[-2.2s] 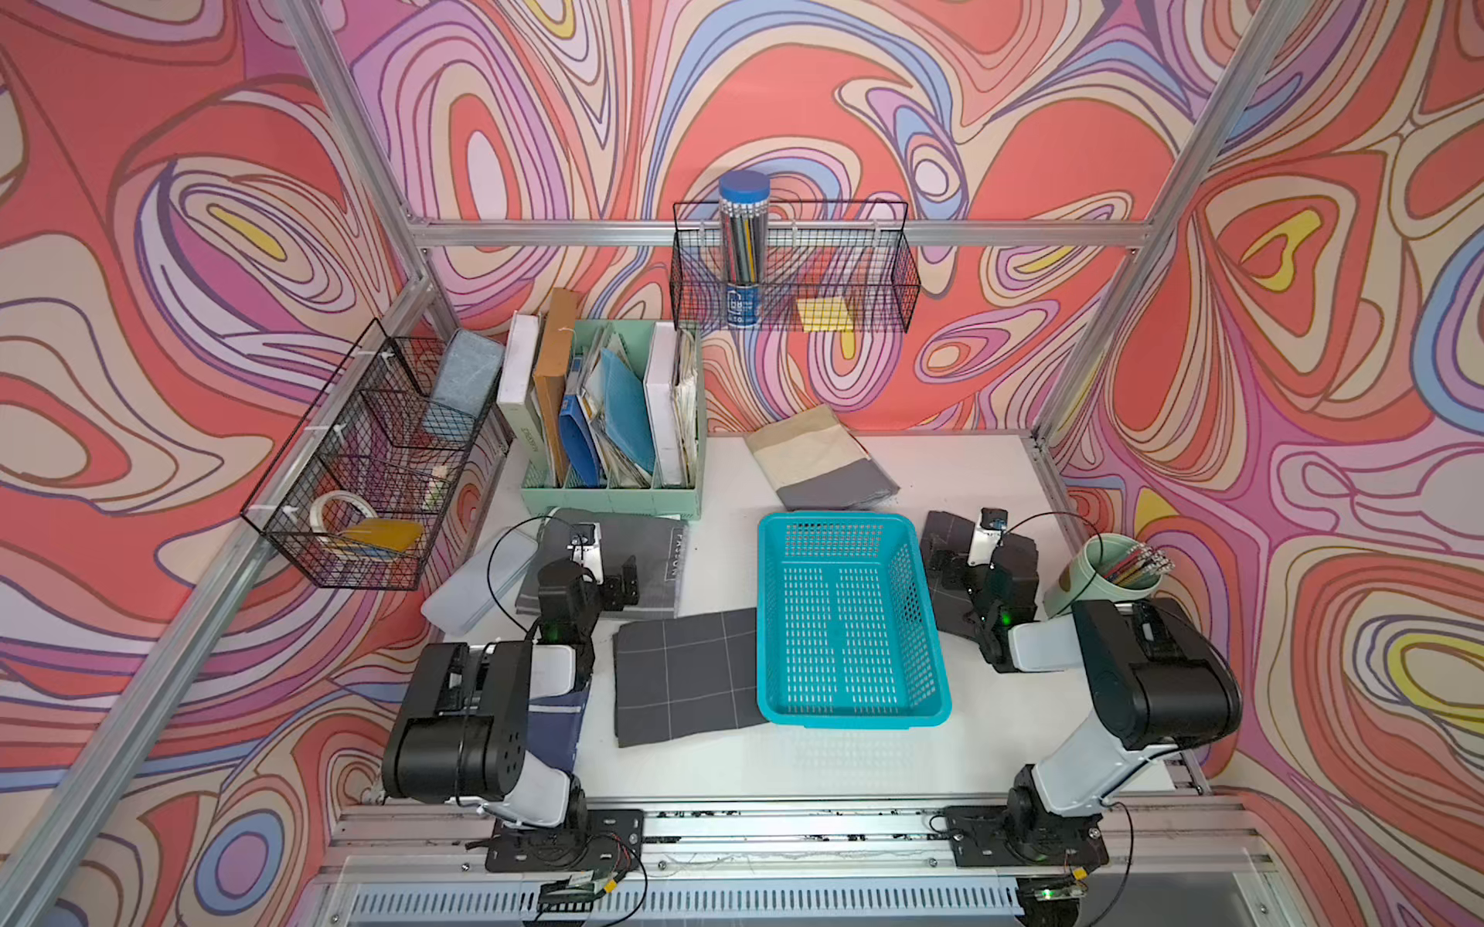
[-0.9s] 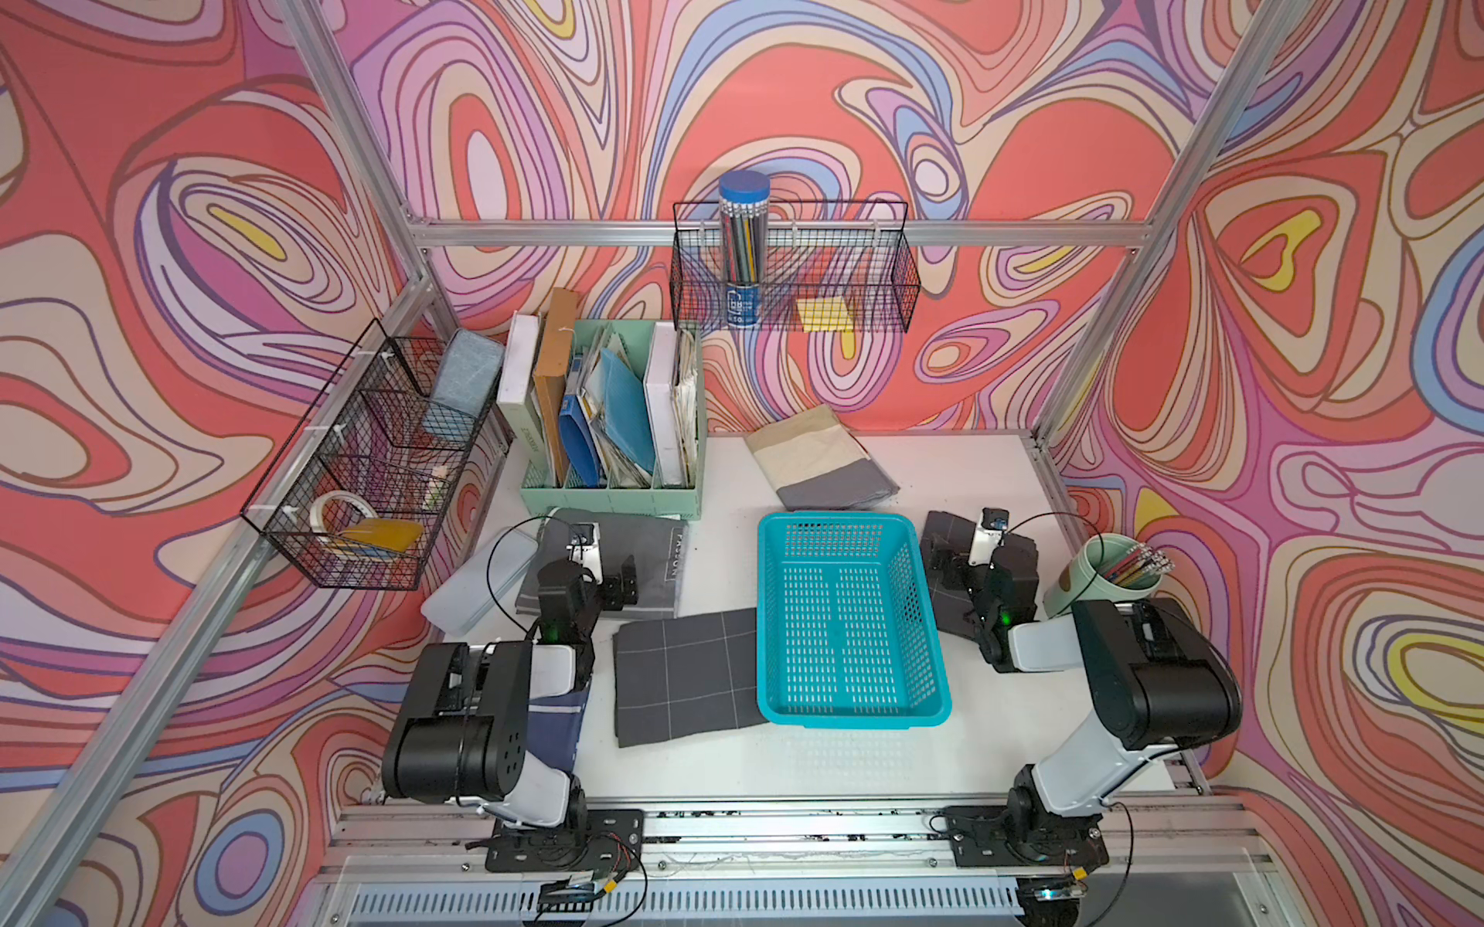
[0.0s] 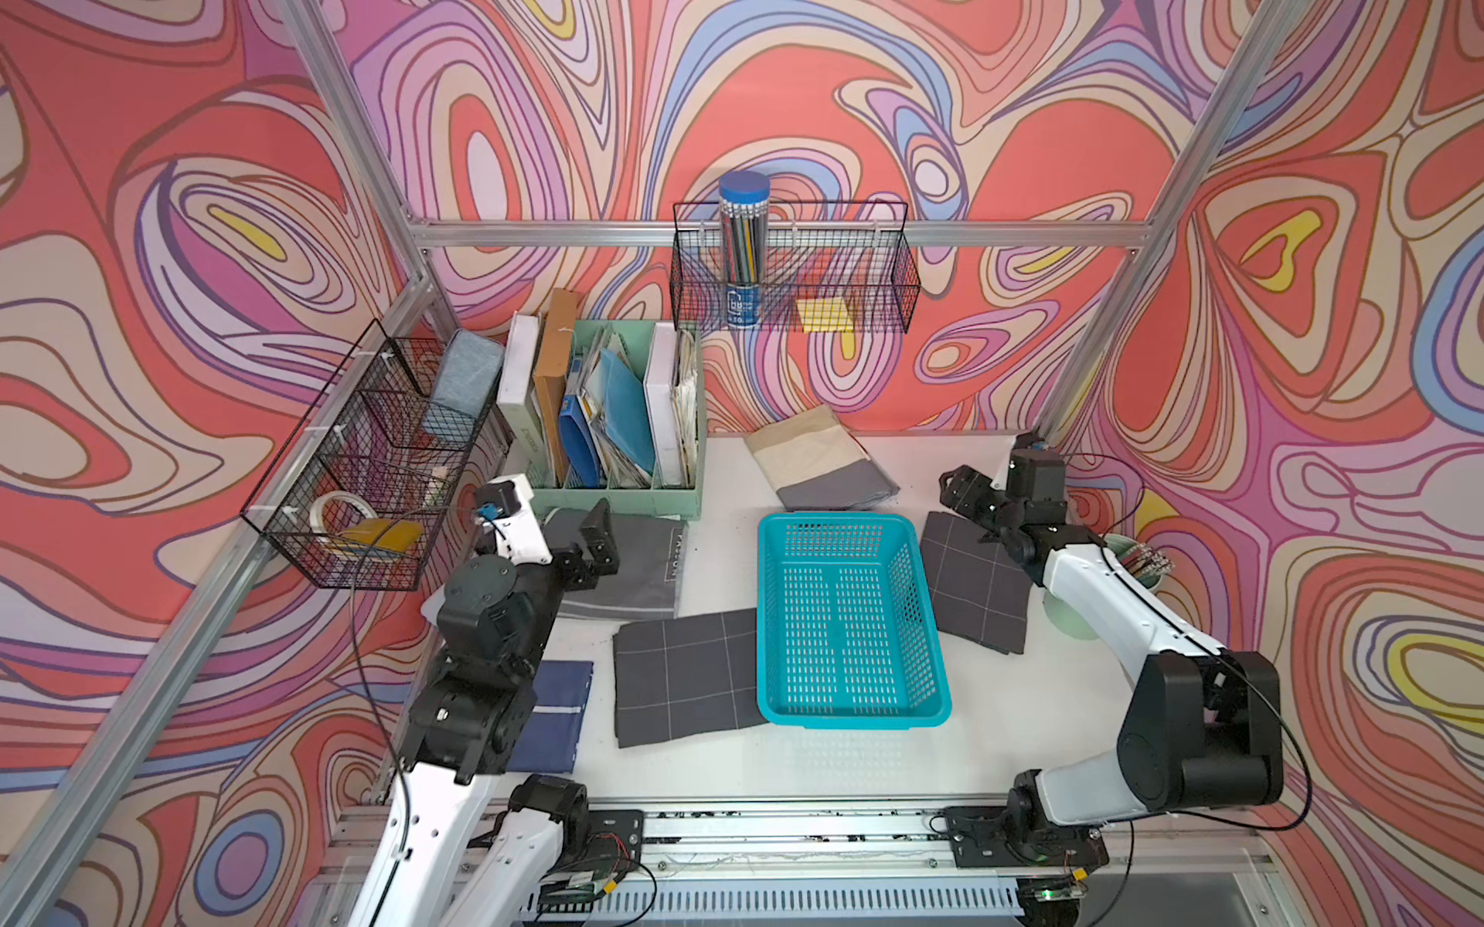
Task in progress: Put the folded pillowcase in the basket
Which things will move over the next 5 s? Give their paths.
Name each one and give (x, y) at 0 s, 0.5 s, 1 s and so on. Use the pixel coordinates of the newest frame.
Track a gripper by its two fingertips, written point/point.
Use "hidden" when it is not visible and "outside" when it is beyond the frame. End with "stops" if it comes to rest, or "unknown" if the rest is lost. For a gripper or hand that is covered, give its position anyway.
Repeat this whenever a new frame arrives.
teal plastic basket: (849, 619) (849, 619) (849, 619) (846, 607) (843, 582) stops
robot's left gripper: (537, 511)/(607, 503) (560, 554)/(570, 550) (575, 601)/(601, 590) (581, 601)/(607, 592) (588, 603)/(615, 594) (580, 616)/(616, 602) (584, 653)/(624, 634) (586, 677)/(623, 658) (590, 691)/(632, 670) (590, 701)/(633, 687) (600, 705)/(640, 693)
robot's right gripper: (944, 478)/(978, 497) (927, 474)/(953, 486) (912, 571)/(953, 582) (909, 571)/(914, 572) (913, 548)/(920, 549) (904, 533)/(943, 533) (853, 520)/(898, 516) (712, 604)/(749, 592) (711, 606)/(750, 596) (718, 605)/(758, 592) (742, 592)/(785, 578)

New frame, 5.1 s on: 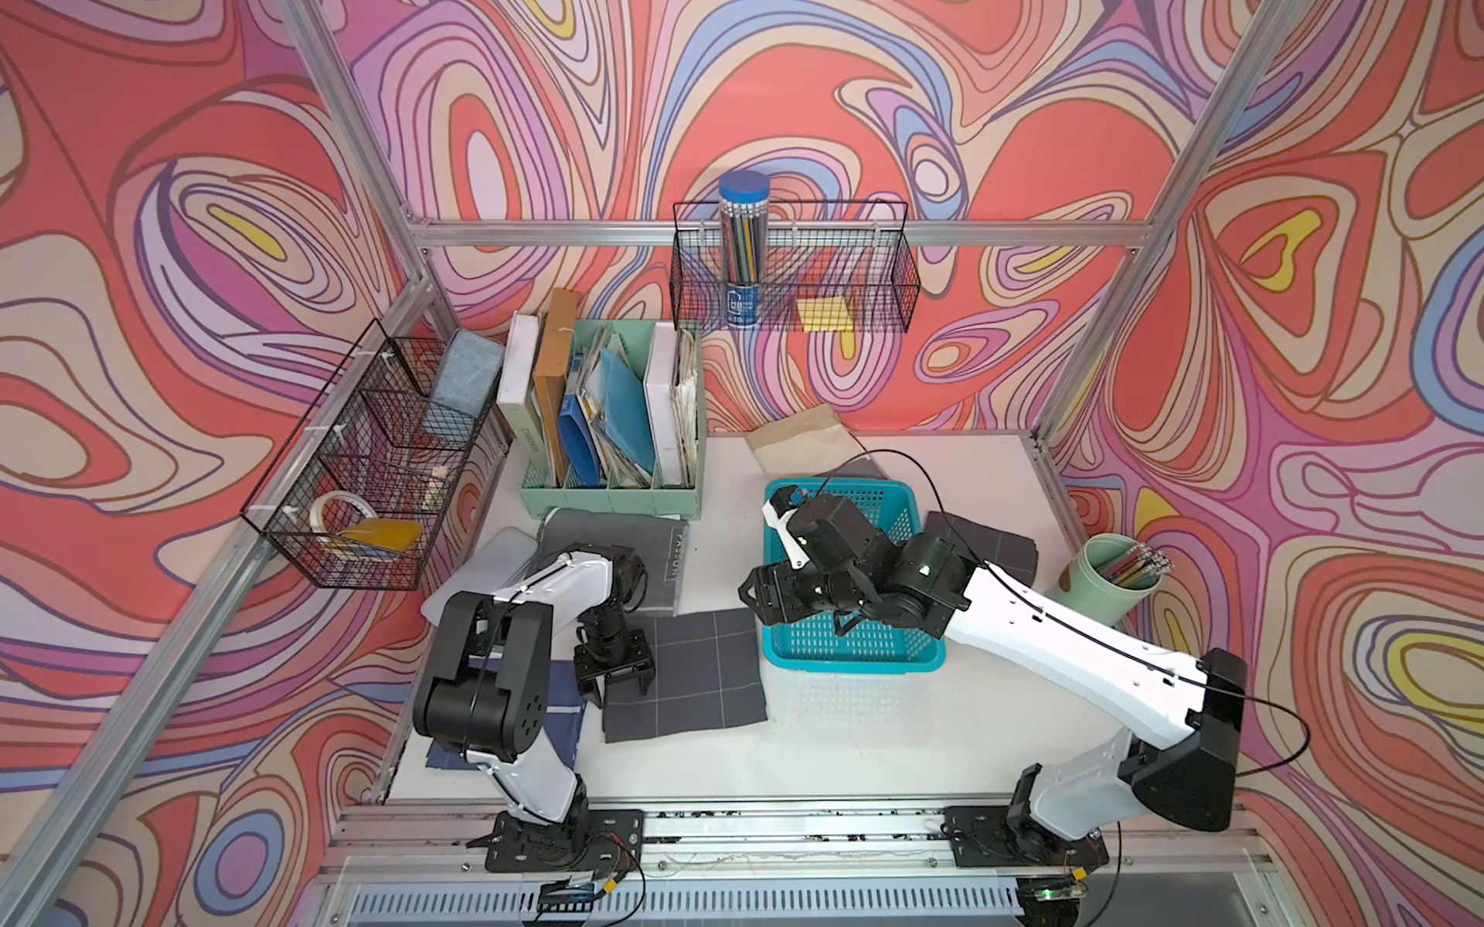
folded grey pillowcase: (605, 563) (605, 563) (605, 563) (605, 563) (605, 563) (605, 563) (605, 563) (636, 572) stops
robot's left gripper: (603, 707)/(643, 694) (597, 711)/(640, 700) (620, 713)/(639, 707) (625, 710)/(634, 707) (603, 690)/(648, 676) (560, 641)/(597, 622) (562, 624)/(599, 603) (569, 616)/(606, 596) (574, 589)/(610, 571) (545, 596)/(582, 579) (551, 612)/(587, 598)
robot's right gripper: (743, 593)/(787, 578) (749, 589)/(793, 574) (771, 574)/(817, 558) (768, 587)/(812, 573) (708, 600)/(751, 585) (645, 585)/(681, 575) (639, 586)/(673, 582) (679, 580)/(713, 576) (713, 564)/(748, 560) (697, 567)/(732, 564) (684, 577)/(720, 574)

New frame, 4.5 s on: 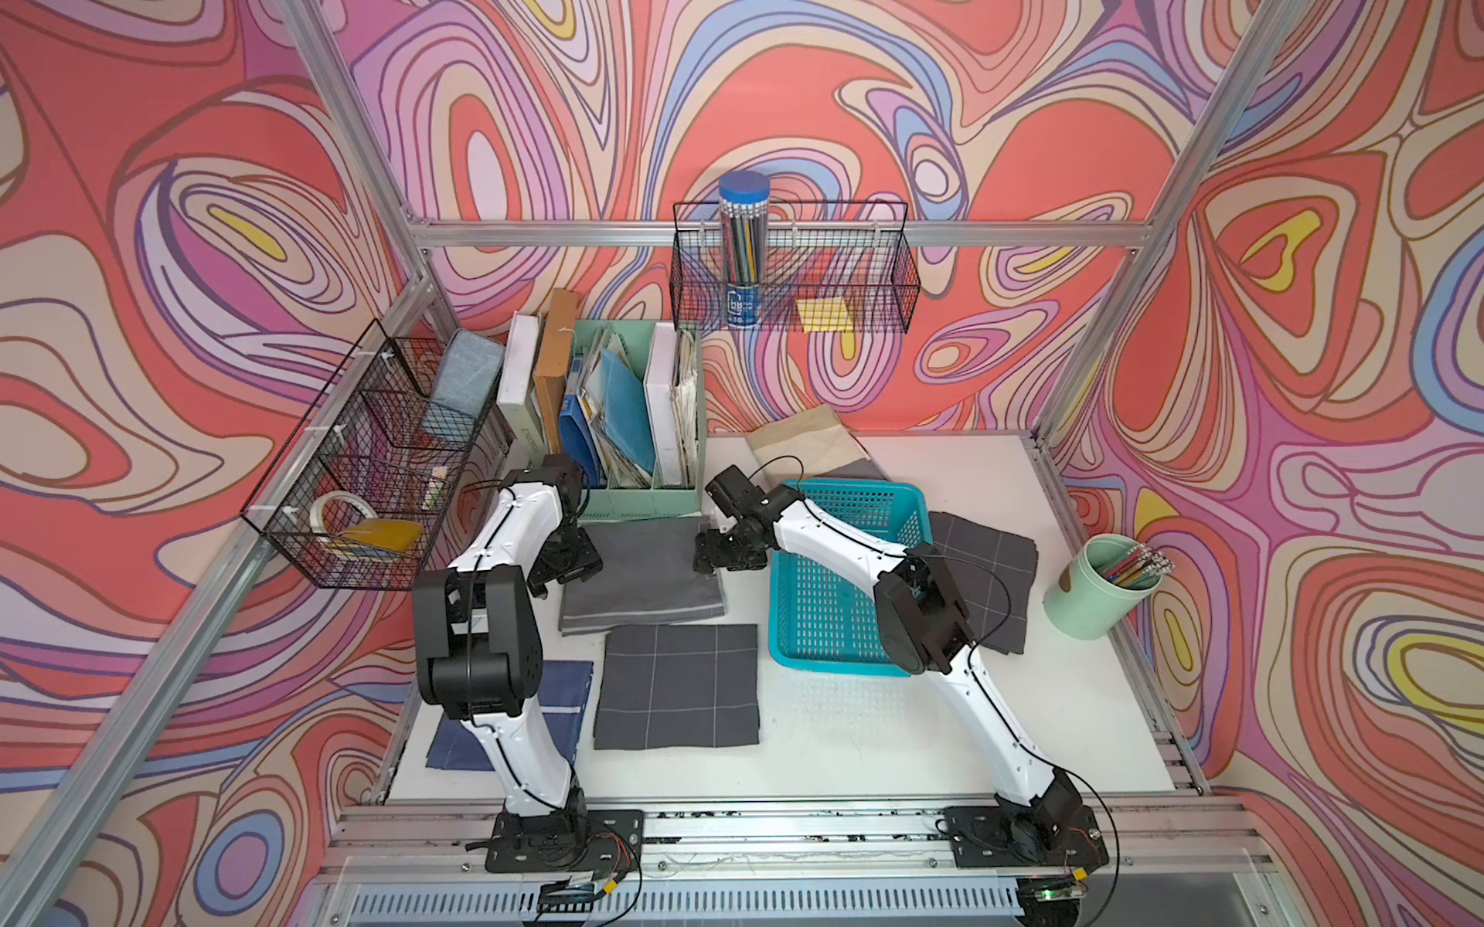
robot's left gripper: (545, 596)/(582, 579) (551, 612)/(587, 598) (549, 619)/(585, 606) (572, 613)/(586, 606) (591, 607)/(592, 606) (590, 610)/(607, 600) (592, 594)/(620, 577) (617, 625)/(646, 606) (621, 638)/(648, 613) (625, 640)/(645, 606) (644, 651)/(659, 604)
robot's right gripper: (697, 567)/(732, 564) (684, 577)/(720, 574) (679, 587)/(714, 583) (679, 587)/(714, 583) (677, 580)/(683, 580) (670, 564)/(673, 564) (692, 579)/(695, 579) (691, 576)/(694, 576) (689, 561)/(693, 561) stops

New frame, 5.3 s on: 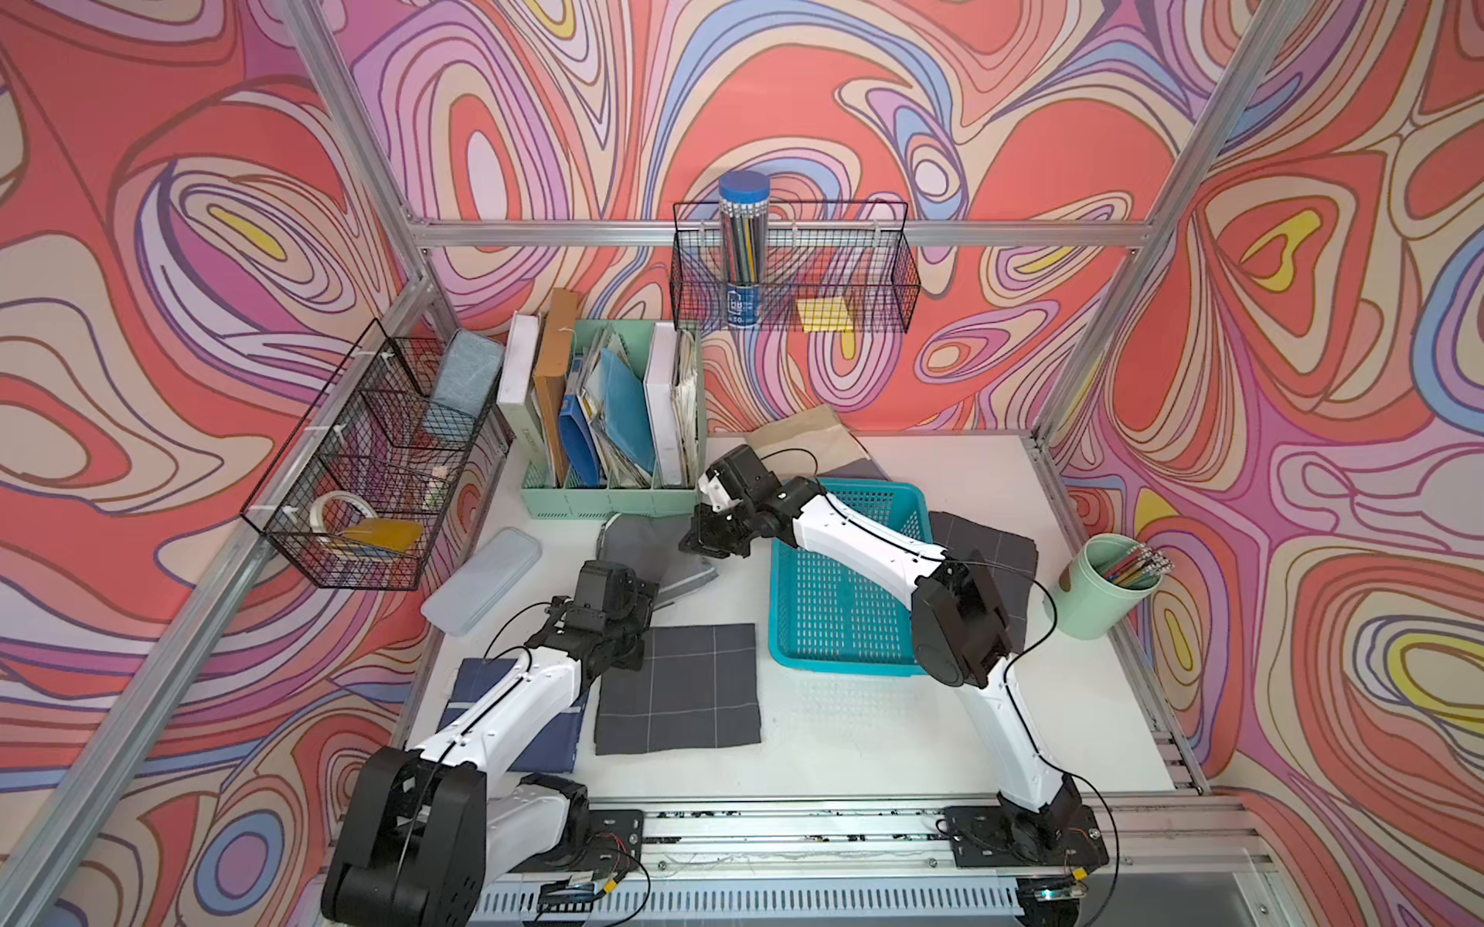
folded grey pillowcase: (652, 563) (652, 563) (654, 568) (652, 563) (652, 562) (659, 544) (686, 486) (774, 500) (834, 535) (856, 556) (869, 572)
robot's left gripper: (641, 640)/(652, 589) (647, 630)/(649, 579) (641, 612)/(642, 575) (647, 576)/(647, 575) (627, 545)/(627, 543) (632, 530)/(632, 528) (664, 415)/(665, 414) (793, 441)/(794, 440) (870, 493)/(871, 493) (889, 511)/(891, 511) (882, 518)/(883, 517)
robot's right gripper: (683, 546)/(686, 547) (682, 547)/(685, 548) (688, 559)/(691, 560) (688, 558)/(691, 559) (687, 541)/(717, 551) (718, 550)/(751, 563) (821, 487)/(856, 501) (899, 489)/(936, 507) (920, 496)/(960, 515) (1001, 487)/(1048, 516) (1011, 486)/(1057, 517)

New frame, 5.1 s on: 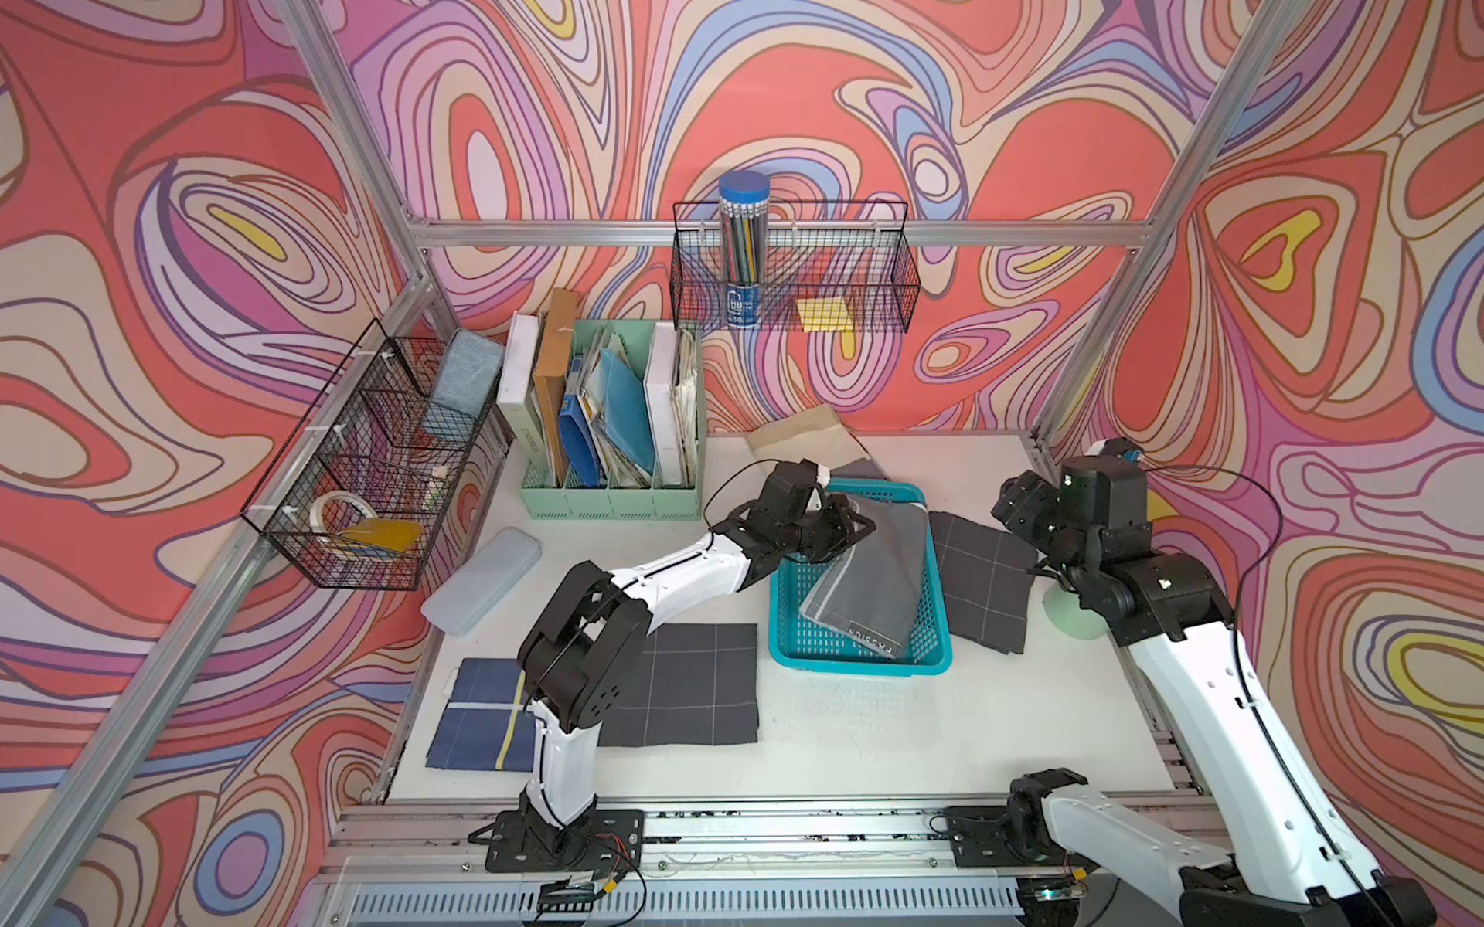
folded grey pillowcase: (872, 575) (855, 585) stops
robot's left gripper: (873, 528)/(875, 527) (862, 525)/(866, 522) (821, 571)/(857, 556) (810, 511)/(865, 504) (714, 530)/(771, 519) (667, 534)/(725, 519) (592, 597)/(645, 561) (583, 603)/(598, 589) (578, 607)/(585, 601) (578, 598)/(588, 591) (625, 591)/(630, 588)
robot's right gripper: (1010, 485)/(1055, 516) (1001, 481)/(1044, 510) (994, 477)/(1036, 506) (971, 493)/(977, 497) (843, 564)/(844, 565) (819, 580)/(821, 581) (821, 533)/(824, 533) (701, 663)/(703, 662) (696, 657)/(698, 656) (713, 625)/(714, 624) (709, 673)/(711, 672)

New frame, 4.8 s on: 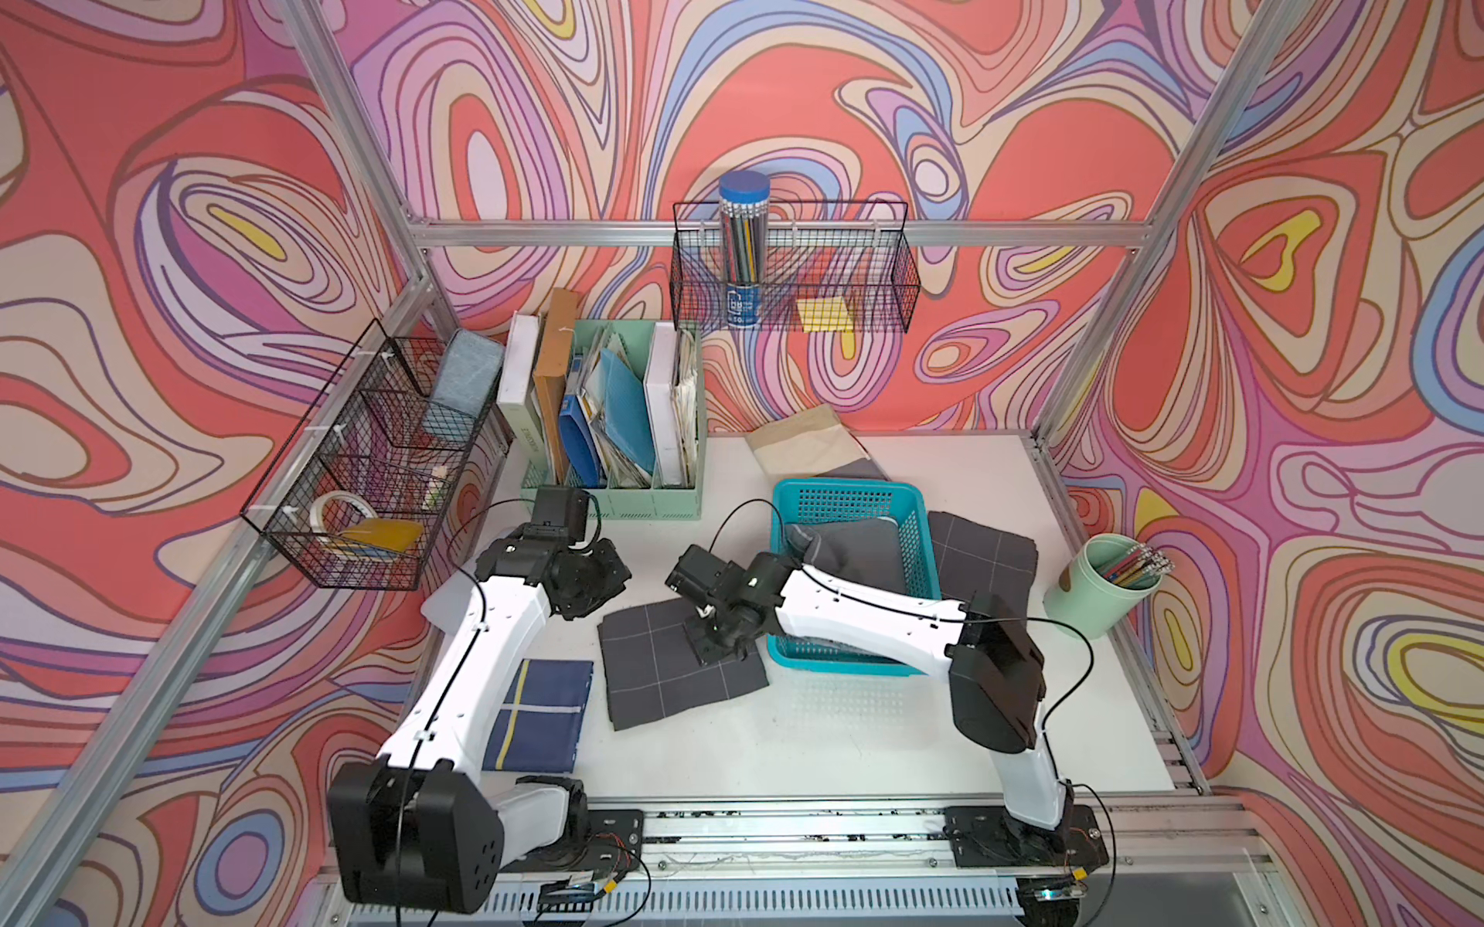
robot's left gripper: (613, 587)/(621, 582) (643, 607)/(645, 606) (648, 632)/(648, 632) (650, 663)/(651, 663) (662, 678)/(663, 678) (682, 673)/(682, 673) (693, 609)/(694, 609) (733, 600)/(734, 600) (717, 584)/(718, 584) (695, 584)/(696, 584) (694, 619)/(713, 627)
robot's right gripper: (708, 643)/(710, 642) (712, 680)/(714, 679) (729, 658)/(731, 657) (718, 611)/(719, 610) (694, 601)/(696, 601) (704, 574)/(706, 574) (755, 541)/(757, 541) (774, 587)/(776, 587) (776, 585)/(778, 584) (780, 578)/(782, 577) (785, 569)/(787, 569)

